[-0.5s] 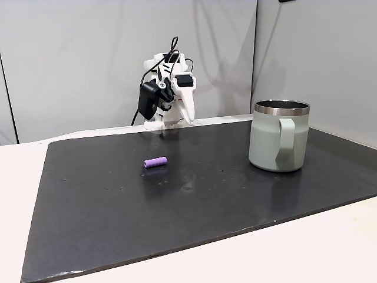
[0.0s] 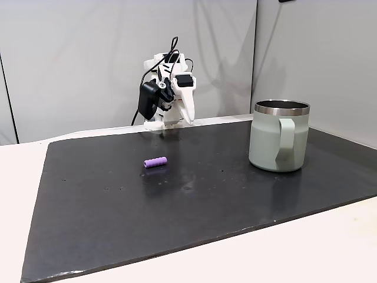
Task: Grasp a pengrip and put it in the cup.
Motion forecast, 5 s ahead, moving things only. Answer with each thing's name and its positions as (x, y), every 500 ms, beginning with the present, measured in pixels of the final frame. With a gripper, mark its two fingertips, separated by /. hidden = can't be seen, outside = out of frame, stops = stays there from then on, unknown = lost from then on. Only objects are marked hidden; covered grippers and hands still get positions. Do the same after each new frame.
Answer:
purple pen grip: (156, 162) (156, 162) (156, 162) (156, 162) (156, 162) (156, 162) (154, 149) (178, 119) (219, 80) (267, 87) (285, 101)
white robot gripper: (192, 121)/(191, 124) (178, 121)/(177, 123) (164, 121)/(164, 122) (151, 129)/(151, 130) (150, 155)/(148, 150) (155, 168)/(151, 160) (154, 154)/(152, 149) (178, 122)/(175, 119) (220, 82)/(214, 80) (270, 87)/(261, 87) (291, 94)/(278, 99)

